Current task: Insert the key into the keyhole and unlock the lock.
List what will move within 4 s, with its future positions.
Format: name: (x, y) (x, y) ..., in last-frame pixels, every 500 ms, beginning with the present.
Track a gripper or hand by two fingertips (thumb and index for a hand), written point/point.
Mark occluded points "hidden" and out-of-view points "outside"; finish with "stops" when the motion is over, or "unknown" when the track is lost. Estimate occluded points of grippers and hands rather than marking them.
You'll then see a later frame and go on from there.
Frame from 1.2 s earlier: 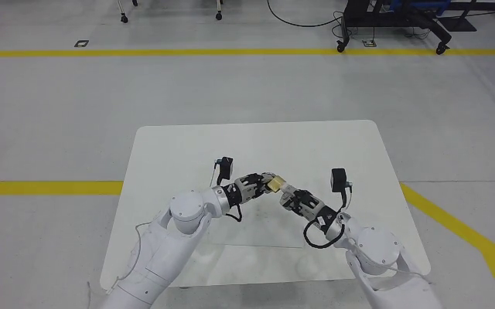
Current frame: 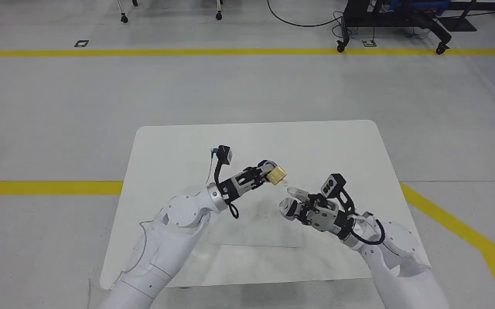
brass padlock: (274, 173) (275, 174) (276, 175) (276, 176) (278, 177) (270, 185) (258, 201) (260, 205) (264, 203)
small silver key: (283, 182) (284, 182) (285, 184) (285, 185) (287, 186) (280, 193) (263, 209) (260, 215) (260, 214)
robot's left gripper: (275, 165)/(275, 165) (275, 166)/(275, 166) (277, 167)/(277, 167) (278, 168)/(278, 168) (276, 168)/(277, 167) (267, 170)/(267, 170) (254, 203)/(255, 203) (232, 195)/(253, 186) (171, 168)/(203, 161)
robot's right gripper: (290, 186)/(280, 204) (284, 184)/(280, 192) (284, 181)/(281, 189) (281, 185)/(281, 186) (288, 186)/(287, 187) (326, 163)/(307, 183) (388, 154)/(336, 185) (388, 154)/(336, 185) (356, 167)/(339, 173)

